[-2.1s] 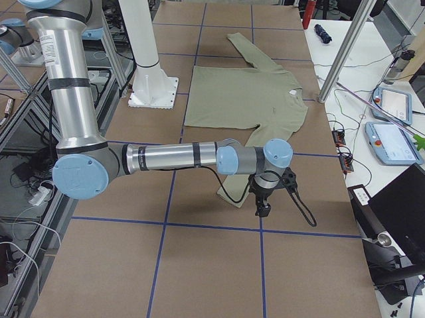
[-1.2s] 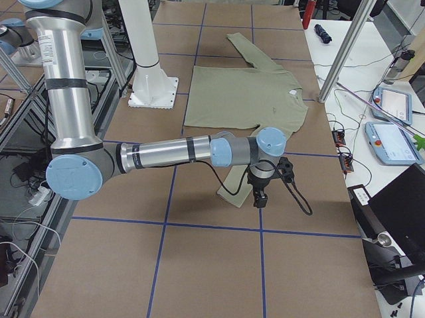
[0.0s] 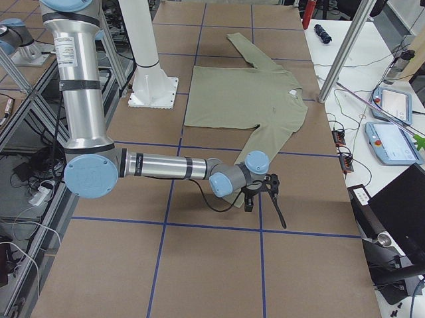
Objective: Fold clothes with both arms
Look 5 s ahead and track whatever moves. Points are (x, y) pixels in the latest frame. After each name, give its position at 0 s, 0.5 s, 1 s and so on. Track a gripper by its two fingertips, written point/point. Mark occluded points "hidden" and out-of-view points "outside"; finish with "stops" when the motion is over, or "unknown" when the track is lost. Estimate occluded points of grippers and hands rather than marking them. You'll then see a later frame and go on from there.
olive green long-sleeve shirt: (248, 103) (248, 103) (248, 103) (248, 103) (248, 103) (248, 103) (248, 101) (248, 100) (246, 97) stops
robot's right gripper: (248, 190)/(248, 208) (243, 193)/(242, 209) (240, 197)/(238, 213) (239, 200)/(237, 213) (238, 203)/(237, 208) (239, 193)/(239, 194) (244, 166)/(244, 166) (256, 113)/(255, 113) (269, 68)/(269, 69) (263, 58)/(263, 58) (258, 57)/(258, 58)

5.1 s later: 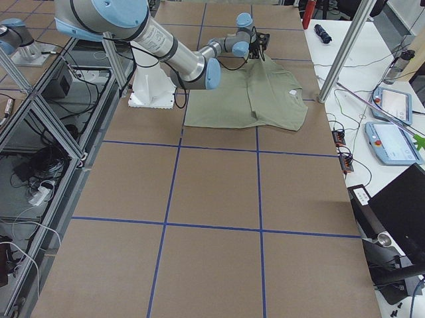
robot's left gripper: outside outside (250, 11)/(246, 16) (243, 22)/(241, 26) (237, 29)/(237, 33) (238, 30)/(237, 34) (240, 31)/(239, 35) (239, 32)/(238, 35) stops
robot's right gripper: (258, 58)/(258, 58) (260, 51)/(258, 60) (260, 46)/(255, 58) (262, 62)/(256, 76) (262, 80)/(257, 95) stops

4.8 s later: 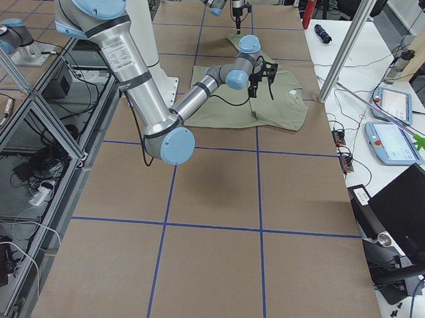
robot's left gripper: (239, 35)/(239, 35) (238, 35)/(238, 35) (244, 34)/(244, 34) (255, 51)/(255, 51) (266, 84)/(266, 84) (264, 101)/(264, 101) (263, 104)/(263, 104) (257, 101)/(261, 101) (241, 87)/(244, 86) (232, 74)/(235, 73) (231, 71)/(233, 70)
robot's right gripper: (260, 82)/(255, 97) (259, 83)/(254, 98) (257, 90)/(253, 106) (258, 104)/(254, 121) (258, 109)/(254, 126) (259, 113)/(255, 130) (260, 116)/(256, 133) (257, 113)/(252, 130) (231, 102)/(223, 117) (203, 104)/(194, 116) (194, 115)/(184, 124)

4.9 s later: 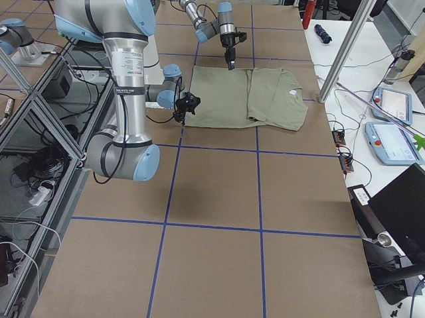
robot's left gripper: (231, 71)/(233, 70) (231, 71)/(233, 70) (231, 71)/(233, 70) (231, 70)/(233, 69) (230, 68)/(232, 67) (221, 59)/(224, 59) (203, 60)/(207, 63) (198, 63)/(201, 66) (196, 66)/(199, 69) (195, 68)/(196, 69) (194, 65)/(195, 65)
robot's right gripper: (194, 114)/(184, 123) (193, 117)/(184, 126) (191, 120)/(184, 127) (189, 122)/(183, 127) (186, 123)/(186, 123) (185, 118)/(184, 118) stops

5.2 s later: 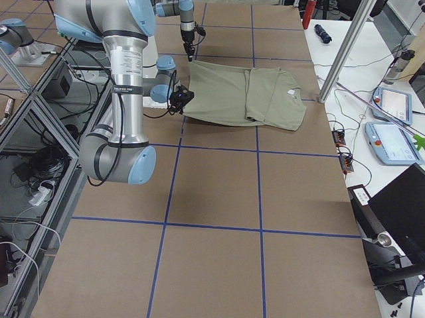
olive green long-sleeve shirt: (243, 95) (246, 96) (248, 97) (252, 97) (257, 97) (262, 97) stops
robot's left gripper: (192, 63)/(192, 63) (185, 54)/(185, 54) (200, 49)/(200, 49) (233, 47)/(233, 47) (255, 52)/(255, 52) (269, 61)/(270, 61) (272, 63)/(272, 63) (272, 62)/(273, 63) (275, 59)/(276, 60) stops
robot's right gripper: (183, 114)/(182, 114) (179, 107)/(179, 107) (201, 103)/(201, 103) (232, 103)/(231, 104) (265, 111)/(265, 111) (284, 117)/(284, 117) (287, 122)/(287, 122) (288, 121)/(287, 123) (282, 117)/(279, 121) (257, 121)/(251, 128) (250, 121)/(241, 129)

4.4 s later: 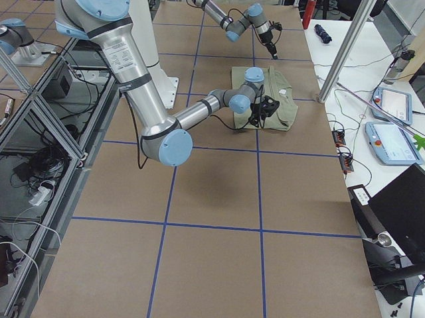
olive green long-sleeve shirt: (263, 98) (263, 98) (263, 98) (263, 98) (253, 102) (240, 107) (225, 111) (214, 113) stops
robot's left gripper: (275, 58)/(276, 60) (275, 58)/(276, 59) (275, 57)/(276, 58) (275, 57)/(276, 58) (275, 57)/(276, 58) (272, 55)/(273, 56) (257, 55)/(259, 55) (241, 59)/(244, 59) (231, 67)/(235, 67) (227, 72)/(230, 73) (226, 74)/(229, 75)
robot's right gripper: (260, 121)/(255, 128) (251, 121)/(243, 129) (245, 122)/(236, 130) (243, 125)/(237, 130) (237, 125)/(237, 125) (212, 119)/(211, 119) (176, 117)/(175, 118) (163, 113)/(160, 114) (175, 105)/(164, 114) (200, 103)/(188, 113) (210, 102)/(198, 112)

